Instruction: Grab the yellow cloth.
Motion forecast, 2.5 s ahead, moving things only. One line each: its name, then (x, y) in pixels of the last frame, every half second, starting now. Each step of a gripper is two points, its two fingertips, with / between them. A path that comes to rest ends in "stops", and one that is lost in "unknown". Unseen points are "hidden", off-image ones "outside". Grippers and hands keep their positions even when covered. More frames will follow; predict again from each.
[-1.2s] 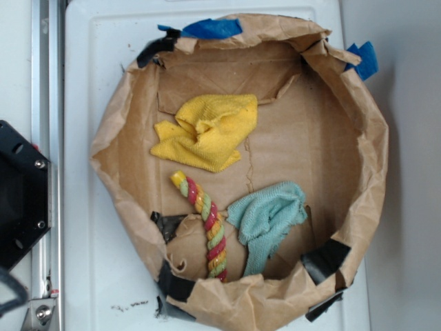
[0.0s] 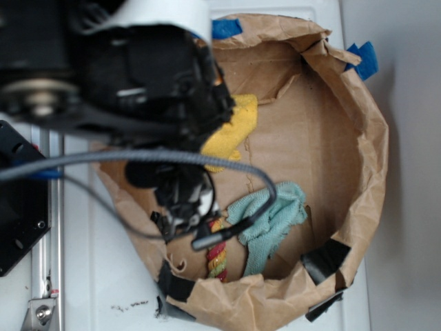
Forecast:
yellow cloth: (207, 132) (207, 132) (207, 132) (208, 132) (222, 131) (243, 124)
robot's right gripper: (174, 129)/(199, 213) (226, 120)/(253, 185) (212, 129)/(236, 186) (219, 139)/(236, 180) (235, 141)/(244, 165) (275, 129)/(282, 154)

